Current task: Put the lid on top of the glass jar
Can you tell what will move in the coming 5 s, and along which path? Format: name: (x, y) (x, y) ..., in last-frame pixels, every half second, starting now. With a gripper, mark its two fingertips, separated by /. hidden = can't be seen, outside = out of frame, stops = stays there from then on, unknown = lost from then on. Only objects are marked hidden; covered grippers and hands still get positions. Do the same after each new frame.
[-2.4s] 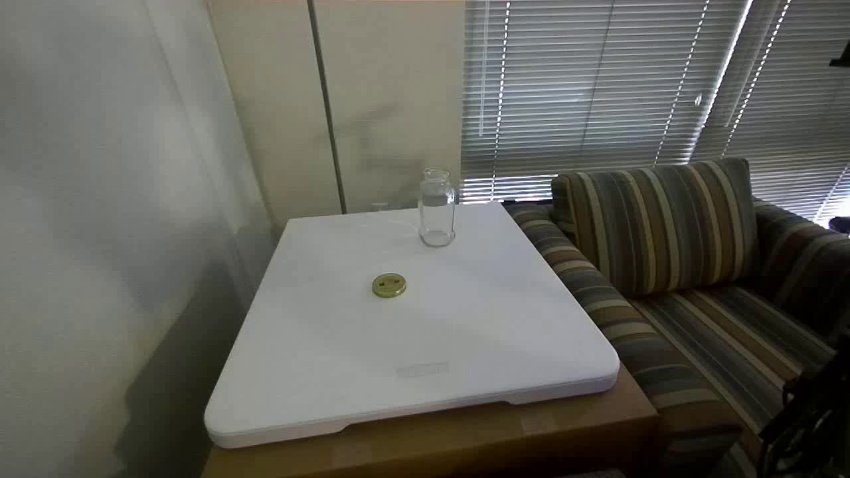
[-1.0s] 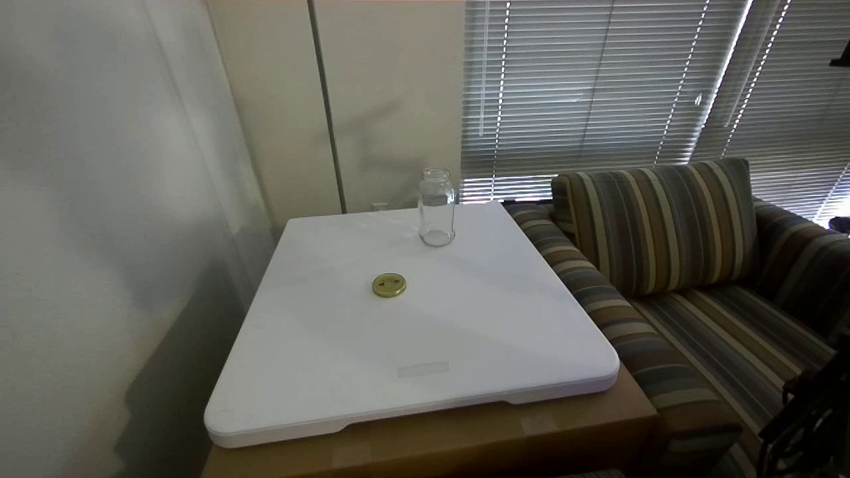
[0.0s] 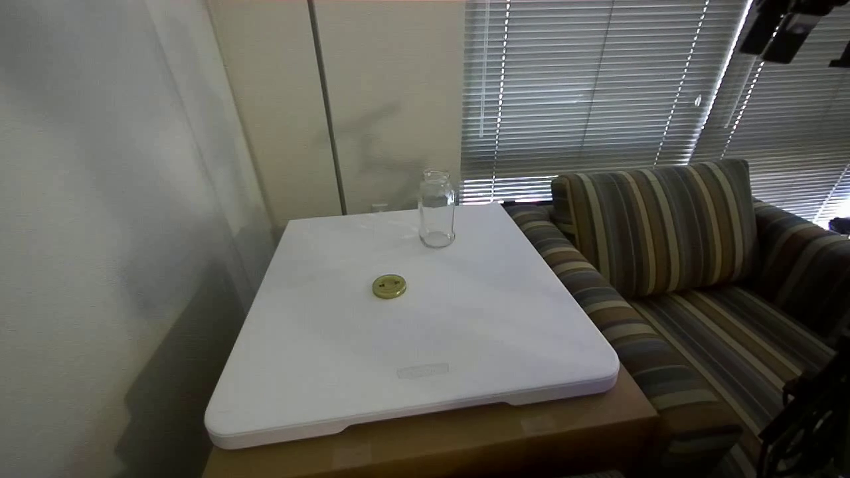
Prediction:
gripper: (747, 47)/(772, 55) (669, 66)/(687, 75) (562, 108)/(560, 123) (554, 117)/(541, 131) (508, 148)/(467, 156) (501, 151)/(460, 166) (450, 201)/(409, 217) (435, 223)/(394, 239) (430, 266)/(390, 291) (431, 266)/(394, 289) (418, 276)/(381, 296)

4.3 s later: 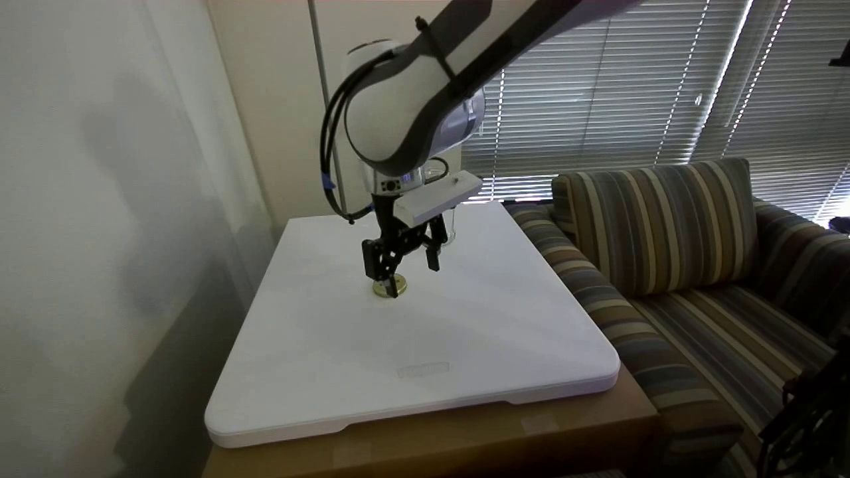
gold metal lid: (389, 284) (389, 284) (389, 284) (388, 283) (388, 283) (386, 284) (385, 284) (385, 284) (383, 281) (373, 260) (382, 214)
gripper: (432, 270)/(395, 294) (424, 271)/(387, 292) (409, 273)/(371, 292) (412, 267)/(373, 283) (413, 271)/(373, 284) (405, 271)/(364, 282) (403, 278)/(362, 288) (403, 280)/(365, 289) (398, 279)/(368, 287) (386, 253)/(355, 263) (382, 209)/(351, 220)

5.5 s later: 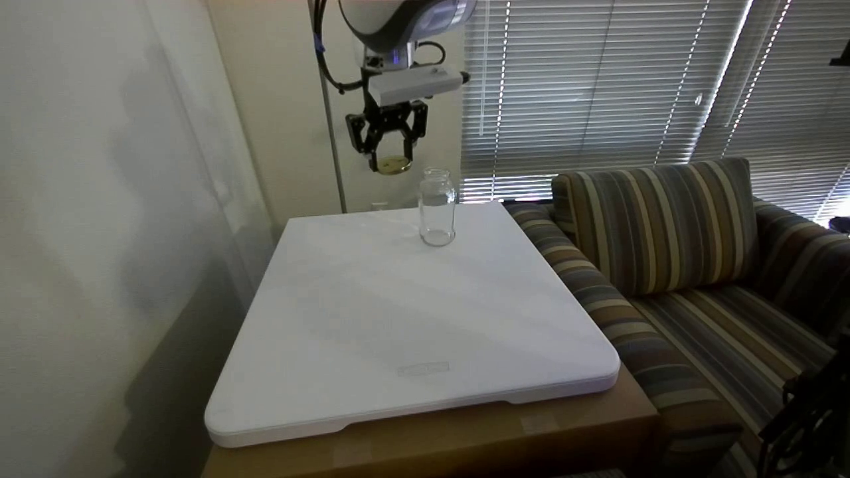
gold metal lid: (393, 165) (414, 147) (430, 146) (438, 156) (434, 169) (435, 166) (436, 169) (436, 171) (436, 172) (438, 174) (445, 177)
gripper: (406, 160)/(376, 170) (428, 141)/(400, 149) (444, 140)/(416, 147) (451, 155)/(423, 160) (446, 167)/(419, 170) (447, 162)/(420, 165) (449, 168)/(422, 170) (449, 170)/(422, 172) (449, 170)/(421, 171) (451, 174)/(423, 174) (461, 179)/(432, 180)

